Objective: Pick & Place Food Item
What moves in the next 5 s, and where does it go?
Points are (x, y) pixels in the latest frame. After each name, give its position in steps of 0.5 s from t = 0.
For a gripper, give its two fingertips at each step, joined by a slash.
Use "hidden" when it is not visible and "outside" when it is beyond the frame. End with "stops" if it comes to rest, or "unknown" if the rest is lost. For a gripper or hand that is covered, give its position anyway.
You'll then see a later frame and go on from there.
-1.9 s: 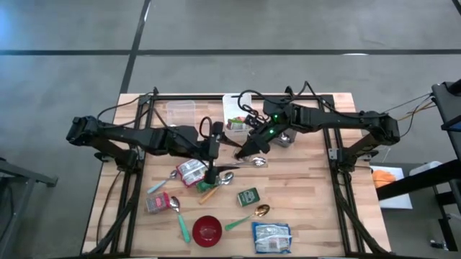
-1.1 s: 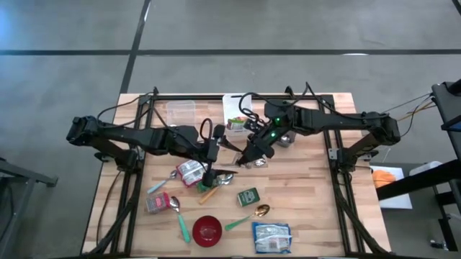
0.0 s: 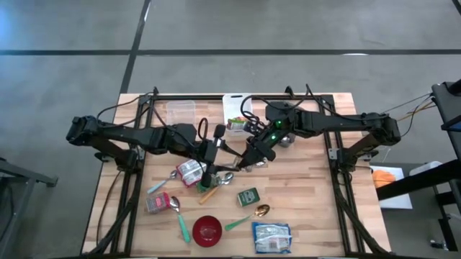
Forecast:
small glass spice jar: (243, 165) (243, 168) (236, 149) (224, 95) (230, 86) (236, 89) (237, 87) (237, 87) (235, 89) (235, 91) (234, 94)
robot's left gripper: (242, 159)/(239, 170) (242, 158)/(239, 169) (232, 139)/(231, 150) (219, 89)/(219, 99) (225, 81)/(225, 89) (232, 85)/(232, 92) (231, 82)/(230, 89) (232, 84)/(232, 92) (234, 87)/(234, 96) (235, 95)/(235, 104) (236, 98)/(235, 107)
robot's right gripper: (238, 164)/(237, 162) (235, 161)/(234, 158) (239, 132)/(237, 125) (247, 96)/(248, 86) (237, 91)/(239, 81) (237, 91)/(238, 81) (237, 91)/(238, 82) (235, 92)/(235, 84) (234, 93)/(234, 85) (232, 97)/(233, 89) (231, 101)/(231, 93)

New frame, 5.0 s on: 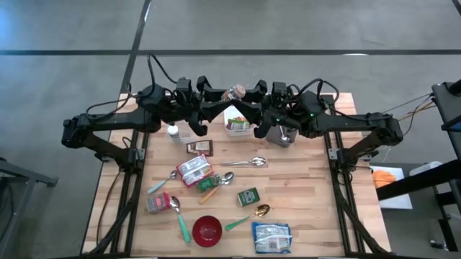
small glass spice jar: (234, 94) (241, 105) (238, 97) (235, 92) (235, 91) (235, 91) (234, 91) (234, 94) (235, 100) (238, 106) hidden
robot's left gripper: (236, 98)/(235, 107) (238, 103)/(238, 111) (233, 94)/(233, 102) (232, 91)/(232, 100) (232, 90)/(231, 98) (232, 90)/(231, 99) (232, 90)/(231, 98) (234, 91)/(233, 103) (235, 95)/(235, 112) (226, 91)/(228, 103) (221, 106)/(228, 109)
robot's right gripper: (231, 101)/(231, 93) (230, 107)/(230, 93) (232, 102)/(233, 88) (231, 97)/(232, 84) (232, 95)/(233, 86) (231, 98)/(233, 82) (232, 93)/(233, 85) (230, 97)/(231, 88) (231, 105)/(233, 96) (231, 110)/(234, 100) (233, 120)/(237, 111)

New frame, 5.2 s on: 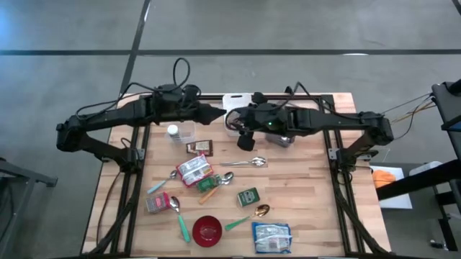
robot's left gripper: (219, 109)/(227, 112) (218, 117)/(228, 120) (223, 118)/(233, 121) (228, 120)/(234, 122) (229, 122)/(233, 123) (226, 121)/(230, 123) (193, 104)/(198, 106) (174, 107)/(180, 111) (172, 112)/(178, 115) stops
robot's right gripper: (231, 122)/(234, 113) (228, 123)/(231, 114) (227, 124)/(229, 115) (226, 127)/(229, 118) (227, 127)/(229, 118) (226, 130)/(230, 113) (241, 129)/(249, 113) (256, 132)/(265, 116) (270, 141)/(280, 128) (268, 147)/(278, 135) (266, 150)/(276, 138)

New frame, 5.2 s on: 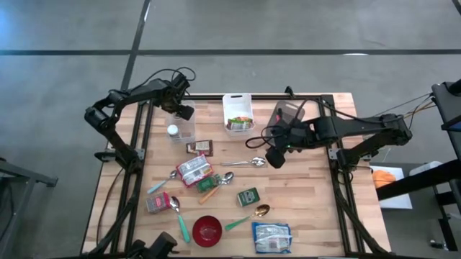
silver metal spoon: (244, 163) (244, 163) (244, 163) (244, 163) (244, 163) (244, 163) (244, 163) (244, 163) (245, 163) (247, 157) (264, 136)
robot's left gripper: (174, 112)/(180, 115) (171, 111)/(182, 116) (171, 105)/(183, 111) (200, 121)/(205, 134) (201, 128)/(209, 139) (197, 138)/(203, 148) (196, 143)/(202, 152) stops
robot's right gripper: (266, 151)/(276, 138) (266, 151)/(276, 139) (266, 152)/(276, 140) (266, 149)/(276, 138) (262, 164)/(265, 149) (252, 168)/(252, 153) (250, 171)/(249, 157) (249, 164)/(249, 158) (250, 162)/(250, 162) (251, 160)/(251, 160) (258, 137)/(258, 137)

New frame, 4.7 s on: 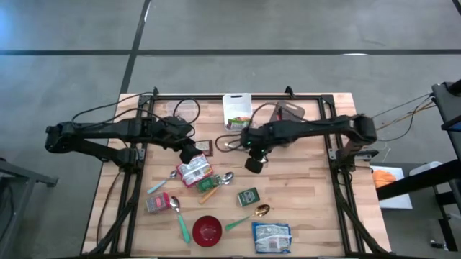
silver metal spoon: (248, 153) (275, 125) (278, 125) (280, 125) stops
robot's right gripper: (251, 155)/(251, 155) (272, 127)/(272, 127) (285, 124)/(286, 124) (287, 127)/(287, 127) (284, 130)/(284, 130) (284, 131)/(284, 131) (284, 131)/(284, 131) (279, 132)/(288, 130) (280, 135)/(289, 132) (283, 171)/(290, 164) (285, 215)/(295, 212)

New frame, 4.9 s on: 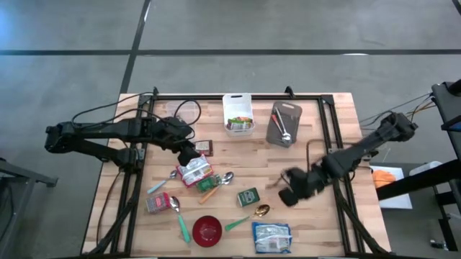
blue and silver snack bag: (272, 237) (272, 237) (272, 237) (272, 237) (270, 237) (270, 234) (274, 228) (279, 222) (279, 190) (279, 152) (272, 123)
robot's right gripper: (286, 206)/(295, 202) (288, 230)/(299, 227) (285, 236)/(295, 233) (282, 236)/(290, 232) (281, 242)/(288, 239) (282, 238)/(285, 237) (280, 234)/(280, 234) (282, 227)/(282, 226) (289, 204)/(289, 204) (286, 160)/(286, 160) (273, 120)/(273, 120)

